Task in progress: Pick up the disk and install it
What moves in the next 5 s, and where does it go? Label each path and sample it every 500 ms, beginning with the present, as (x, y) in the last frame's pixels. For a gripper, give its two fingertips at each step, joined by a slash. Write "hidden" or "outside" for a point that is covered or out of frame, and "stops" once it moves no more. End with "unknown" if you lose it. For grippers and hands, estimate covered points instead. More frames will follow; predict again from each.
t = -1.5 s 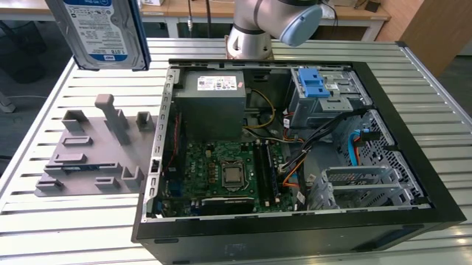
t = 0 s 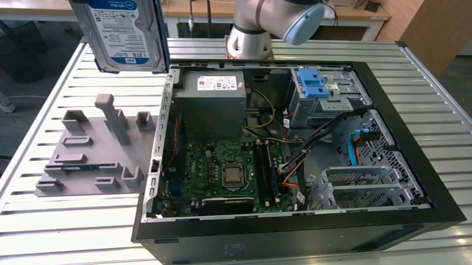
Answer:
hard disk in blue caddy: (119, 21) (129, 21) (138, 21) (147, 21) (156, 21) (157, 23) (157, 24) (157, 26) (162, 27) (175, 28) (188, 29)
gripper: outside/(87, 4) outside/(102, 4) outside/(116, 5) outside/(128, 5) outside/(129, 5) outside/(130, 5) outside/(129, 6) outside/(128, 8) (135, 1)/(131, 11) (149, 2)/(146, 12) (166, 2)/(163, 13)

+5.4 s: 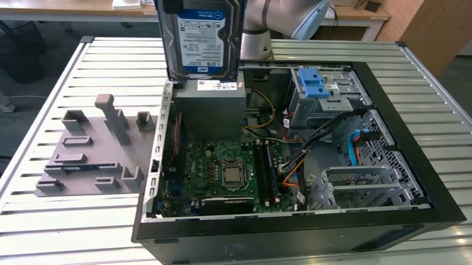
hard disk in blue caddy: (201, 29) (209, 31) (211, 33) (211, 37) (213, 41) (215, 45) (219, 47) (223, 49) (230, 50) (241, 51) (252, 51)
gripper: (179, 3)/(177, 14) (187, 4)/(186, 15) (187, 6)/(186, 17) (187, 10)/(186, 22) (187, 14)/(185, 26) (189, 17)/(188, 29) (196, 19)/(195, 32) (198, 21)/(197, 34) (201, 22)/(201, 35) (215, 24)/(216, 36) (228, 25)/(229, 38)

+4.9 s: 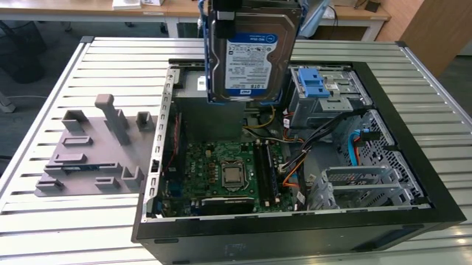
hard disk in blue caddy: (251, 52) (257, 51) (263, 51) (263, 51) (263, 51) (263, 53) (263, 55) (263, 56) (264, 58) (264, 60) (273, 66)
gripper: (226, 25)/(227, 38) (233, 26)/(234, 39) (235, 26)/(237, 39) (235, 26)/(237, 39) (235, 26)/(237, 39) (236, 28)/(237, 41) (236, 28)/(237, 42) (236, 29)/(237, 42) (236, 29)/(237, 43) (236, 37)/(238, 51) (250, 44)/(252, 58)

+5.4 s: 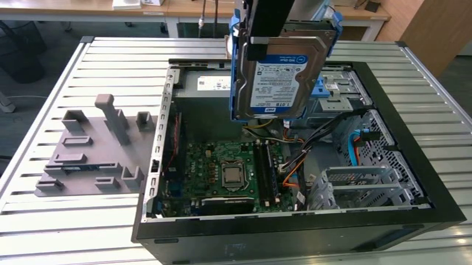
hard disk in blue caddy: (280, 70) (280, 70) (281, 73) (284, 77) (291, 81) (298, 85) (305, 89) (312, 93) (317, 97) (322, 101) (327, 106)
gripper: (253, 44)/(256, 59) (253, 44)/(256, 59) (253, 46)/(256, 60) (255, 51)/(258, 66) (269, 53)/(273, 68) (275, 56)/(279, 71) (277, 65)/(281, 81) (285, 68)/(290, 84) (291, 73)/(295, 89) (293, 81)/(298, 98) (298, 84)/(303, 101)

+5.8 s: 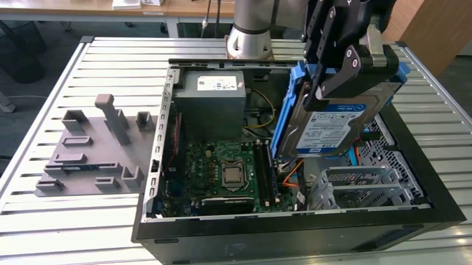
hard disk in blue caddy: (334, 113) (335, 114) (337, 115) (342, 118) (347, 121) (351, 124) (354, 125) (354, 125) (355, 125) (358, 124) (363, 126)
gripper: (307, 89)/(313, 107) (308, 91)/(314, 109) (313, 91)/(319, 109) (322, 93)/(329, 110) (323, 98)/(330, 116) (327, 100)/(334, 118) (329, 101)/(337, 119) (329, 101)/(337, 120) (329, 101)/(337, 120) (333, 101)/(341, 119) (339, 102)/(347, 120)

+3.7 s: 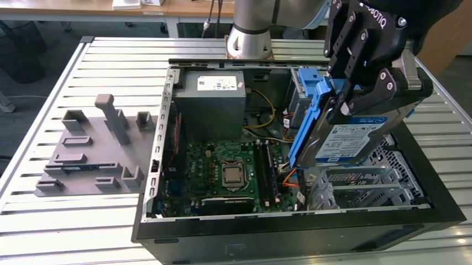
hard disk in blue caddy: (354, 125) (356, 125) (360, 125) (364, 127) (367, 129) (374, 130) (381, 131) (385, 132) (388, 133) (392, 133) (395, 134)
gripper: (329, 101)/(337, 120) (329, 101)/(337, 120) (336, 101)/(344, 119) (339, 104)/(347, 122) (343, 106)/(351, 124) (354, 108)/(363, 125) (360, 109)/(369, 127) (365, 110)/(375, 127) (370, 111)/(380, 128) (373, 112)/(382, 129) (374, 113)/(384, 130)

